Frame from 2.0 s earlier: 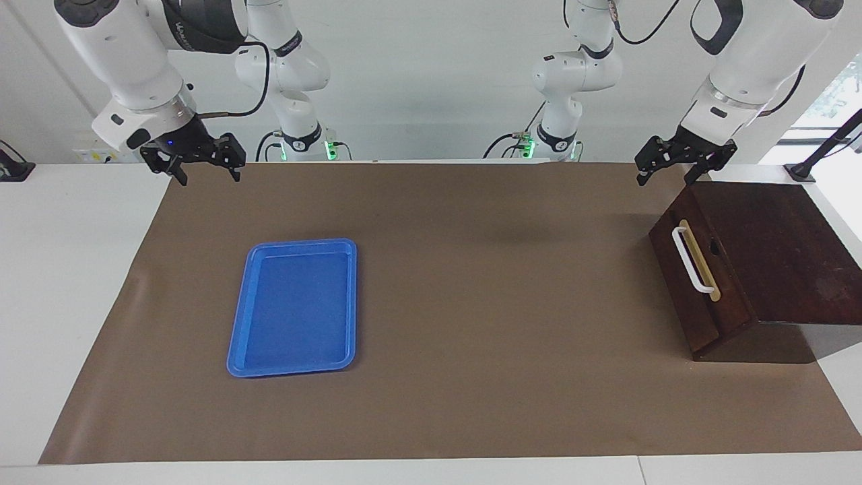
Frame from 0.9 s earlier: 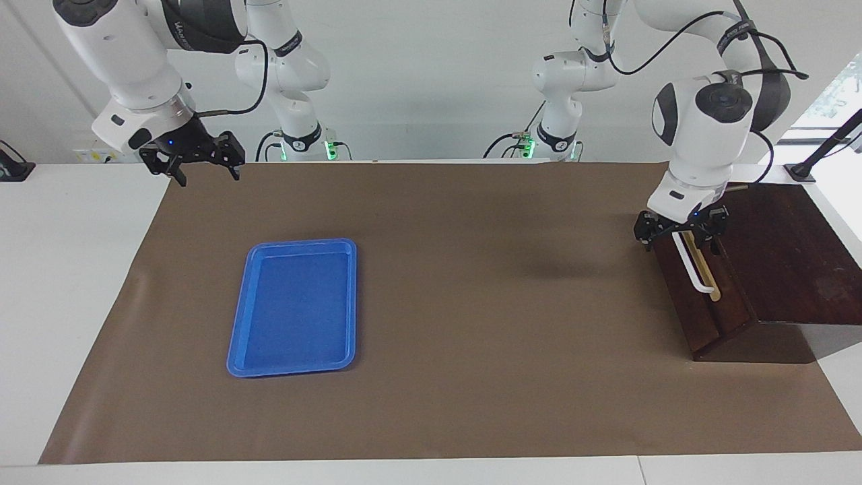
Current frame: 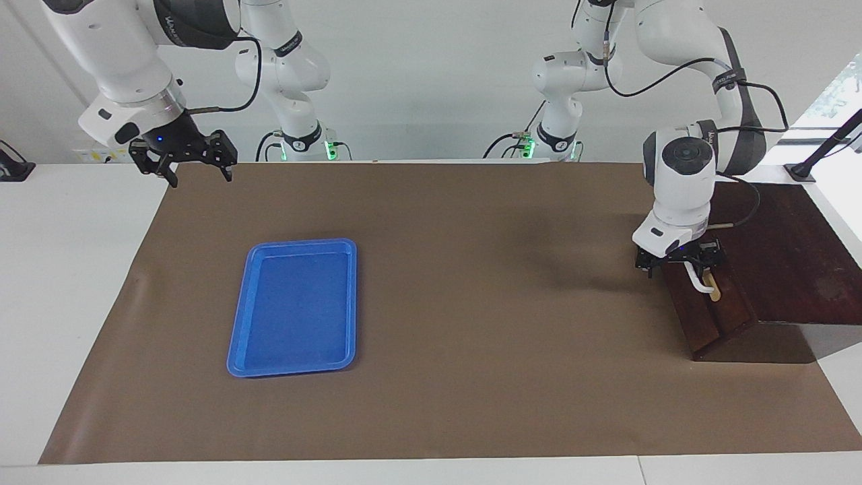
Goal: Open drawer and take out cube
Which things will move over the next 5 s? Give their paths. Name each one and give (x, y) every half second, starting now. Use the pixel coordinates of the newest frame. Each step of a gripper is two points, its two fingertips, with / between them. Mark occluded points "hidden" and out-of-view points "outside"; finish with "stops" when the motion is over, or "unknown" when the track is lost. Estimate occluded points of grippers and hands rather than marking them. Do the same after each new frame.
wooden drawer with white handle: (758, 265) (756, 265) (699, 264) (675, 263) stops
yellow cube: hidden hidden (675, 261) (653, 260) (653, 260) (653, 260) (654, 260) (657, 256) (636, 247) (568, 237) (520, 236)
robot's left gripper: (653, 275)/(698, 274) (649, 277)/(694, 274) (590, 282)/(632, 278) (566, 276)/(606, 271) (602, 258)/(644, 246) (663, 264)/(697, 246) (645, 274)/(675, 256) (651, 273)/(667, 262) (664, 256)/(676, 241) (577, 253)/(578, 232) (532, 248)/(524, 230)
robot's right gripper: (177, 183)/(227, 178) (173, 181)/(224, 176) (179, 181)/(230, 176) (185, 180)/(236, 175) (186, 180)/(237, 175) (192, 180)/(241, 173) (203, 179)/(251, 175) (274, 178)/(314, 185) (359, 199)/(388, 218) (410, 207)/(429, 233) (442, 217)/(456, 246)

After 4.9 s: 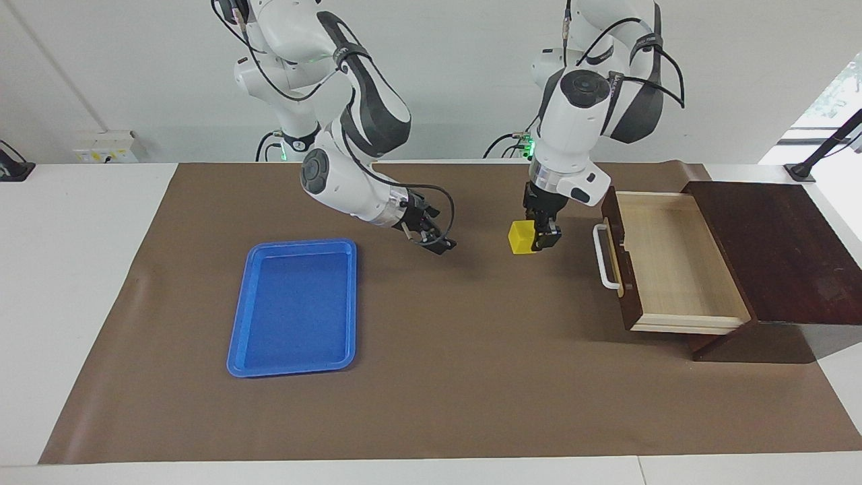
wooden drawer with white handle: (675, 263) (675, 263) (675, 263) (675, 263) (675, 263) (675, 263) (675, 263) (677, 263) (730, 265) (756, 265) (758, 265)
yellow cube: (524, 237) (499, 232) (492, 230) (486, 227) (486, 226) (486, 227) (484, 232) (383, 268) (321, 279) (303, 275) (302, 272)
robot's left gripper: (536, 249)/(528, 231) (512, 242)/(500, 225) (504, 239)/(492, 223) (499, 237)/(488, 221) (500, 238)/(489, 222) (500, 239)/(489, 222) (540, 255)/(525, 225) (614, 272)/(609, 240) (678, 274)/(671, 241) (707, 271)/(701, 239) (694, 256)/(704, 225)
robot's right gripper: (438, 216)/(453, 245) (465, 220)/(478, 250) (472, 220)/(485, 250) (476, 222)/(491, 251) (481, 227)/(490, 245) (481, 227)/(490, 245) (477, 231)/(485, 249) (382, 266)/(384, 288) (319, 278)/(320, 299) (303, 274)/(303, 292) (302, 272)/(302, 289)

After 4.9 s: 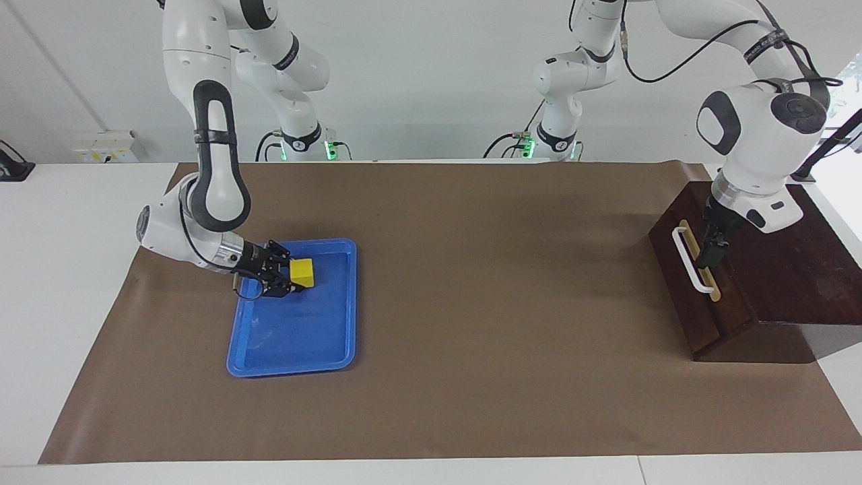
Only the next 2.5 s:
robot's left gripper: (701, 266)/(703, 234) (667, 215)/(697, 192) (642, 197)/(683, 186) (638, 190)/(680, 182) stops
robot's right gripper: (302, 271)/(303, 289) (302, 269)/(303, 287) (302, 261)/(302, 289) (291, 255)/(295, 285) (260, 227)/(277, 252) (228, 211)/(267, 216)

